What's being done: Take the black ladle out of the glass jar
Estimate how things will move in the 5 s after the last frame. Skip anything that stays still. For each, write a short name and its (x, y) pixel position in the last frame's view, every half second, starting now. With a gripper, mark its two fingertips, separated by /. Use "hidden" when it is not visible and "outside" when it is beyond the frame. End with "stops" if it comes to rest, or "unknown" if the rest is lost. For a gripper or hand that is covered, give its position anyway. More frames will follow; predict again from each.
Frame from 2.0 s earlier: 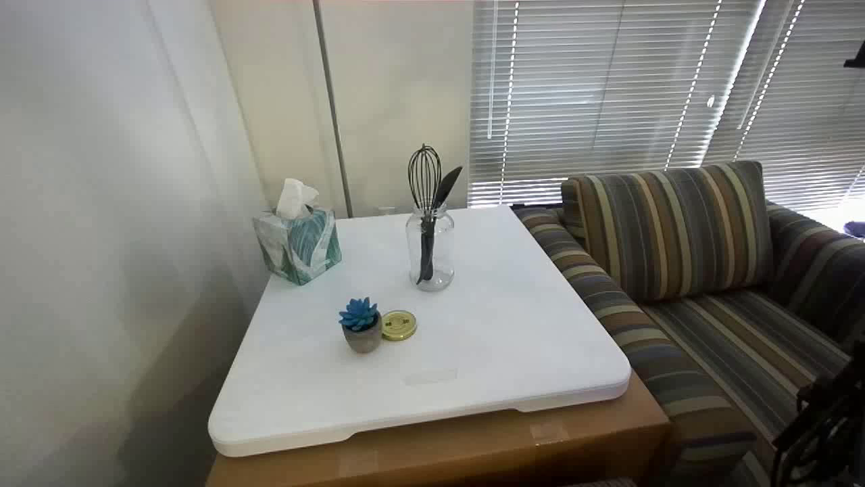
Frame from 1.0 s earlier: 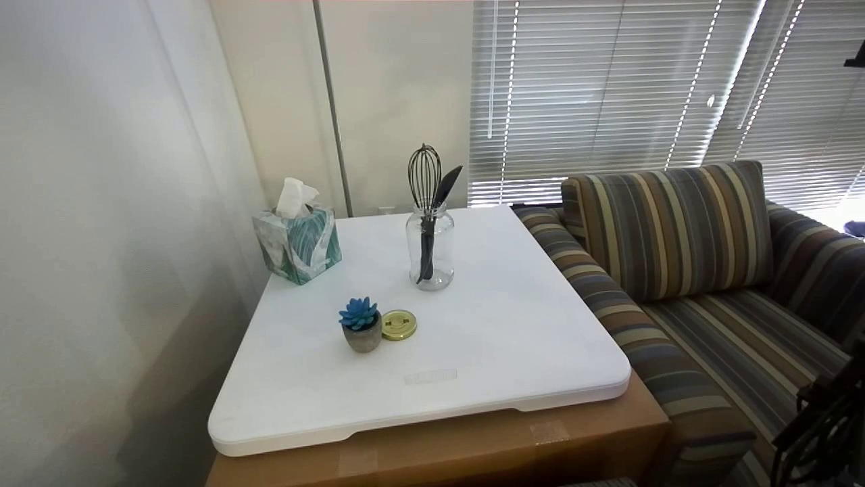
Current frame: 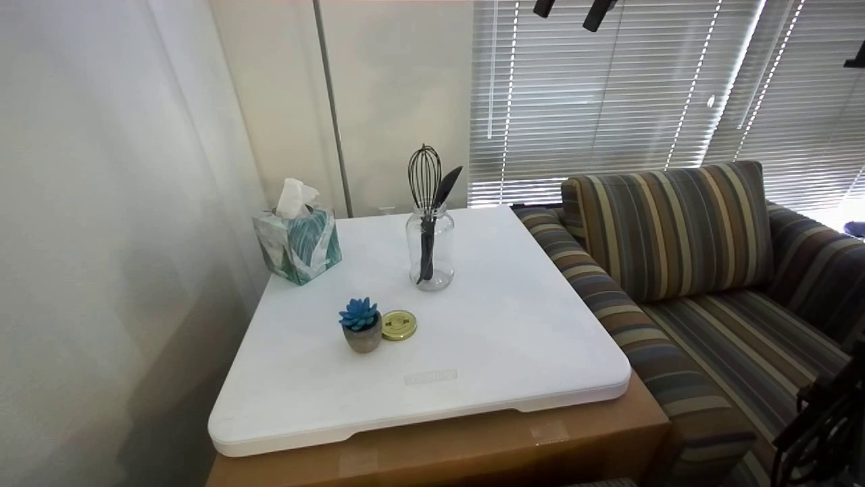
gripper: (586, 29)/(541, 16) (565, 69)/(513, 62) (514, 119)/(464, 108) (510, 126)/(460, 114) (515, 167)/(464, 154) (500, 164)/(454, 144) (497, 168)/(452, 146) (495, 166)/(450, 144) (489, 165)/(443, 143) (484, 169)/(439, 146) (484, 176)/(439, 151)

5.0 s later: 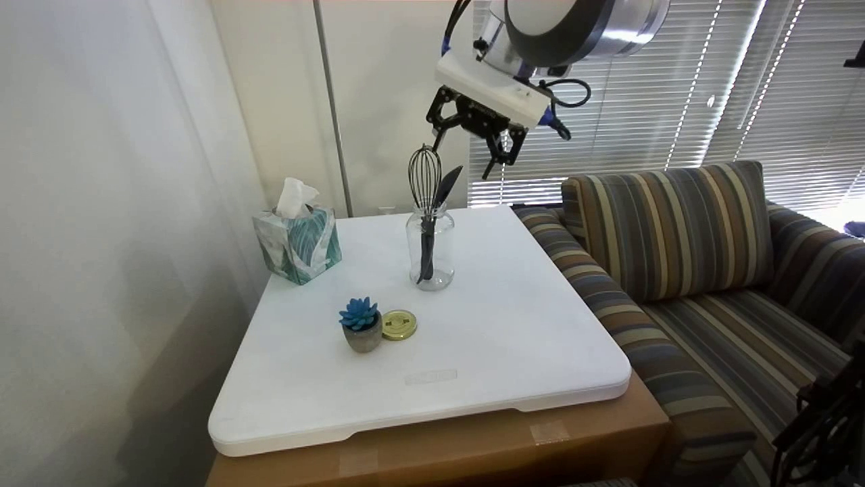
black ladle: (438, 216) (438, 216) (438, 216) (440, 217) (442, 217) (442, 209) (440, 204) (440, 198) (439, 190) (434, 172) (429, 148)
gripper: (484, 176)/(439, 151) (479, 178)/(449, 162) (479, 183)/(451, 168) (471, 186)/(455, 178) (467, 188)/(453, 181) (443, 172)/(439, 170) (434, 168)/(430, 166) (438, 159)/(434, 157) (436, 152)/(433, 149) (431, 136)/(428, 134) (425, 110)/(421, 108)

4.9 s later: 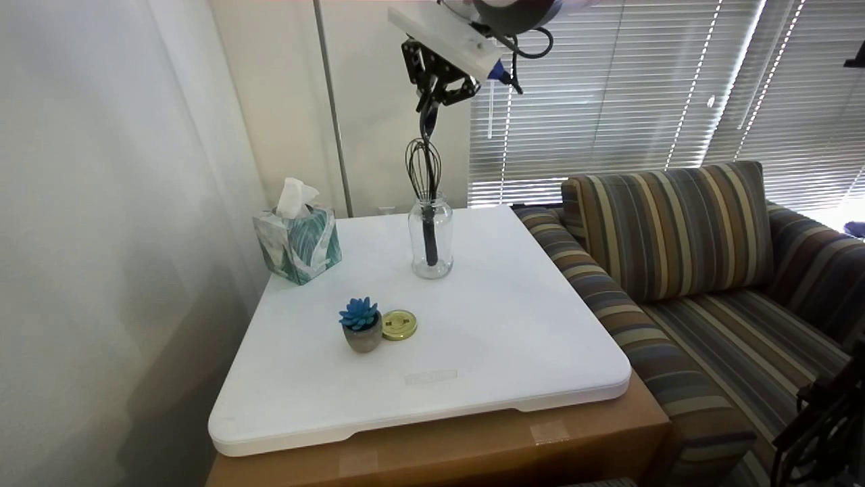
black ladle: (430, 152) (427, 129) (430, 109) (455, 97) (480, 84) (486, 138) (492, 188) (498, 233) (485, 253) (487, 253) (501, 244)
gripper: (426, 114)/(422, 111) (422, 90)/(418, 87) (420, 65)/(416, 63) (422, 35)/(418, 32) (464, 45)/(460, 44) (462, 94)/(457, 93) (468, 159)/(463, 159) (470, 211)/(466, 212) (458, 244)/(455, 246) (441, 247)/(438, 250) (458, 249)/(455, 252)

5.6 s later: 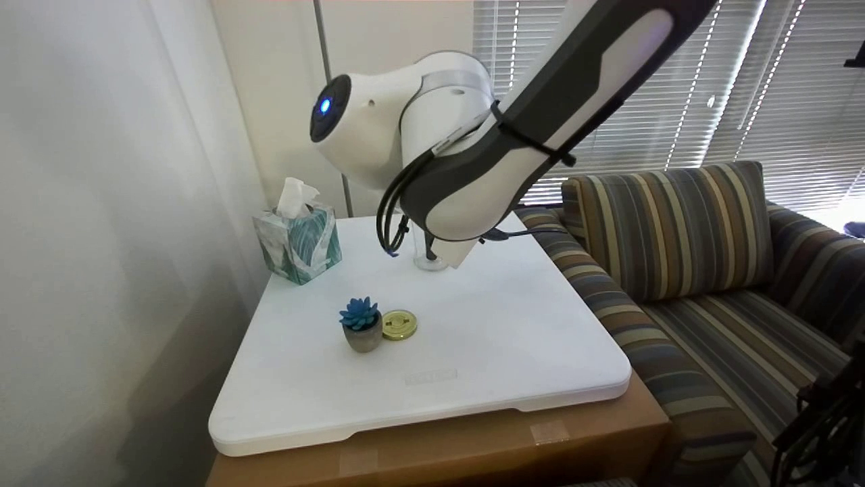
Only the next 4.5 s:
black ladle: (518, 234) (517, 236) (513, 247) (512, 254) (512, 285) (523, 299) stops
gripper: (484, 238)/(481, 241) (476, 244)/(474, 248) (475, 255)/(472, 259) (471, 264)/(469, 268) (481, 307)/(479, 311) (486, 316)/(482, 324) (468, 289)/(451, 320) (427, 266)/(397, 304) (423, 241)/(385, 274) (426, 217)/(382, 247)

